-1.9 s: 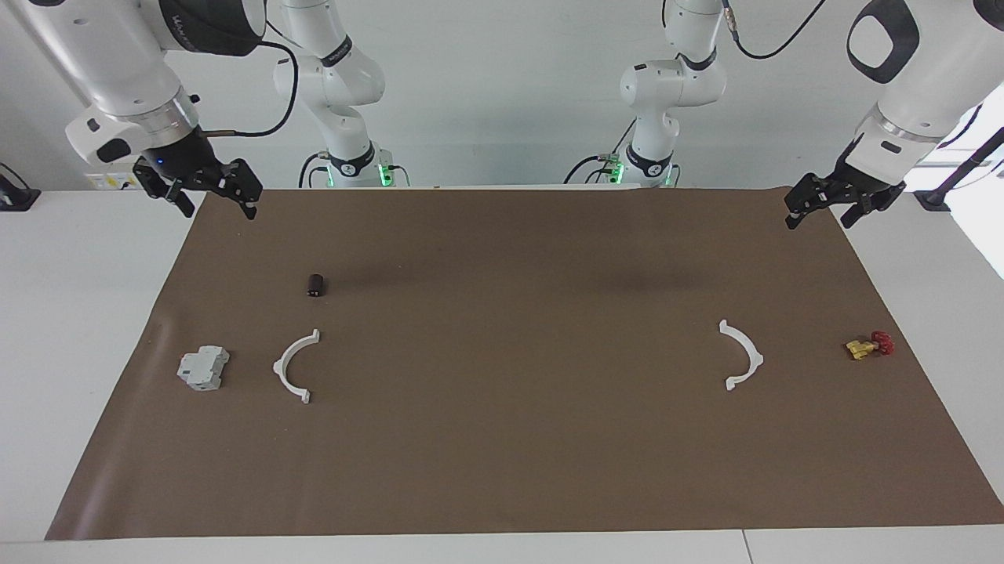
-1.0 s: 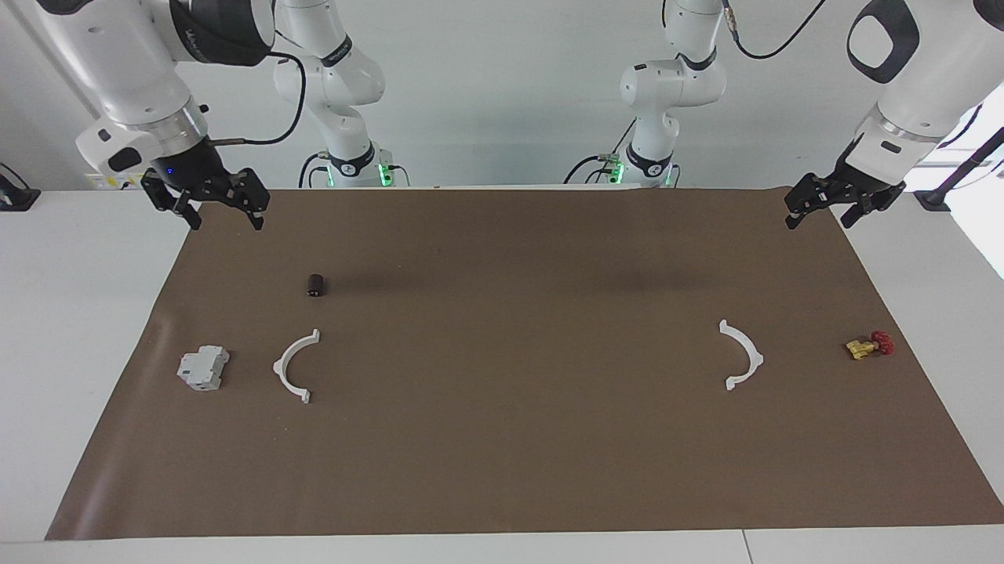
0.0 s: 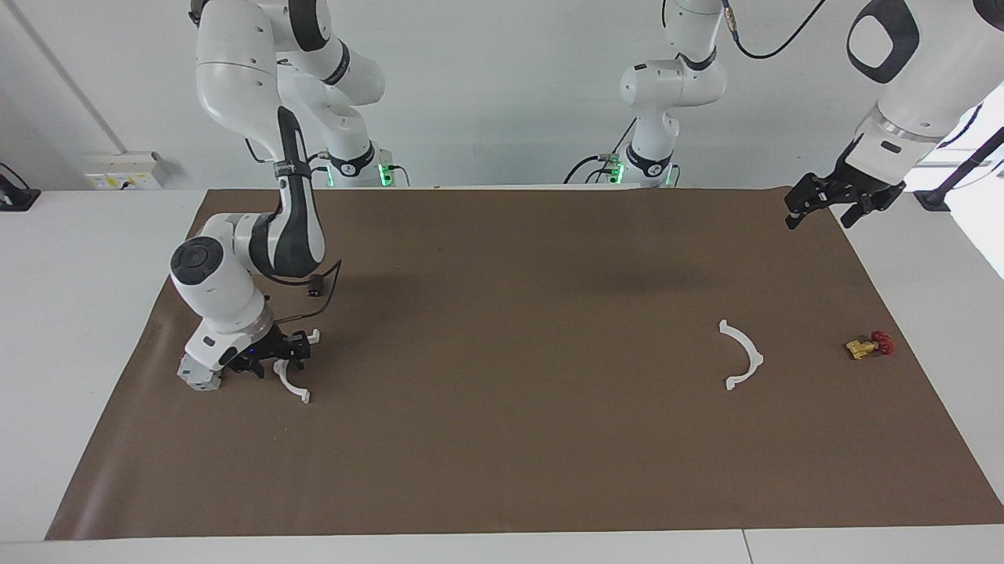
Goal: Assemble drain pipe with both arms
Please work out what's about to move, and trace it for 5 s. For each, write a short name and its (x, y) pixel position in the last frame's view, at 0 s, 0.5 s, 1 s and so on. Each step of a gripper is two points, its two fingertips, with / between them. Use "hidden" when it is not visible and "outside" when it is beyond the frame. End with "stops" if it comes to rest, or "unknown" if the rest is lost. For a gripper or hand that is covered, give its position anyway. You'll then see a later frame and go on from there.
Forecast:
white half-ring pipe clamp: (295, 365) (295, 365) (295, 362) (400, 354) (495, 344) (502, 345) stops
robot's left gripper: (794, 224)/(846, 222) (794, 224)/(846, 222) (795, 224)/(846, 222) (795, 224)/(846, 222) (795, 224)/(846, 222) (794, 224)/(846, 222) (787, 235)/(840, 234) (762, 293)/(810, 293) (743, 342)/(789, 345) (743, 351)/(784, 356) (744, 357)/(781, 363)
robot's right gripper: (258, 376)/(295, 369) (258, 374)/(283, 368) (273, 372)/(283, 369) (360, 367)/(371, 365) (479, 351)/(489, 351) (476, 359)/(485, 358) (481, 359)/(491, 358) (418, 346)/(466, 345) (249, 228)/(307, 232) (222, 210)/(280, 214) (221, 202)/(279, 206)

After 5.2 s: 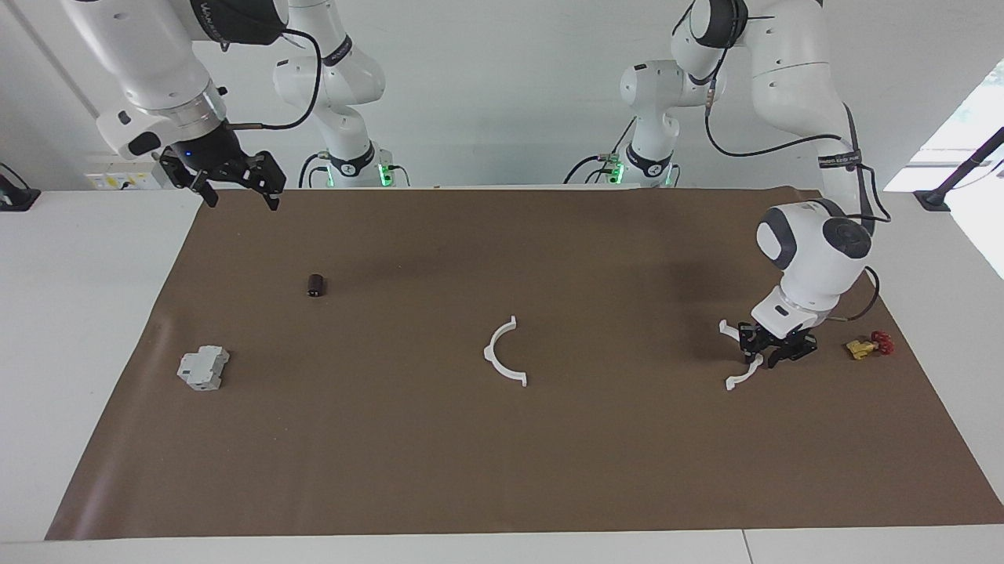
white half-ring pipe clamp: (742, 354) (743, 356) (717, 356) (599, 349) (564, 352) (546, 356) (543, 352) (541, 352) (540, 351) (532, 351) (531, 351)
robot's left gripper: (749, 360)/(773, 364) (754, 363)/(764, 365) (701, 359)/(711, 359) (611, 348)/(621, 347) (574, 351)/(584, 350) (558, 357)/(568, 355) (555, 353)/(564, 352) (553, 353)/(562, 352) (549, 350)/(558, 349) stops
robot's right gripper: (216, 202)/(273, 206) (207, 201)/(264, 207) (198, 207)/(256, 211) (187, 209)/(245, 212) stops

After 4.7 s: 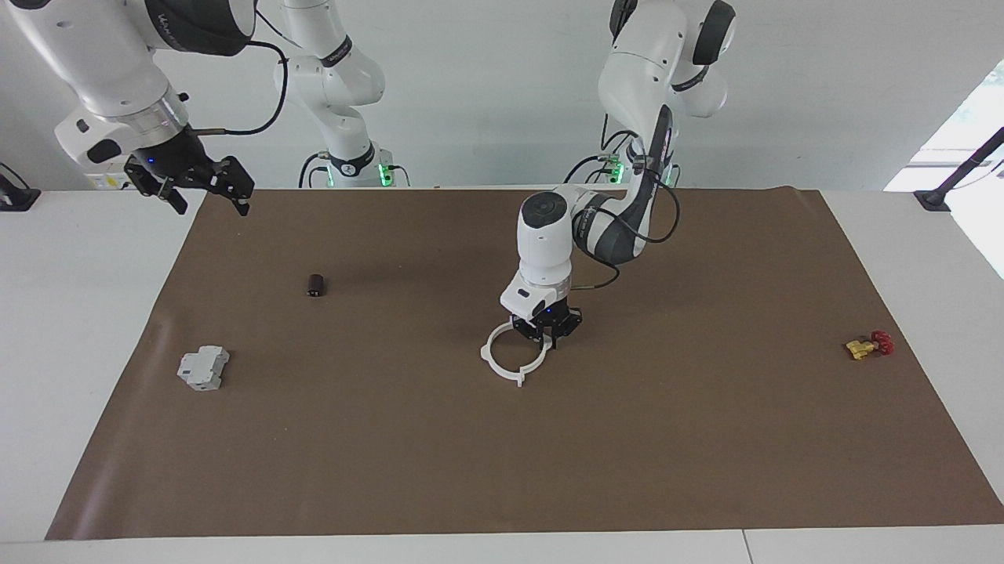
robot's left gripper: (542, 347)/(552, 346) (542, 348)/(551, 347) (540, 350)/(550, 349) (539, 351)/(549, 350) (534, 351)/(554, 349) (539, 352)/(582, 347) (646, 333)/(686, 317) (686, 304)/(722, 284) (743, 293)/(786, 281) (781, 248)/(830, 242) (795, 219)/(845, 217)

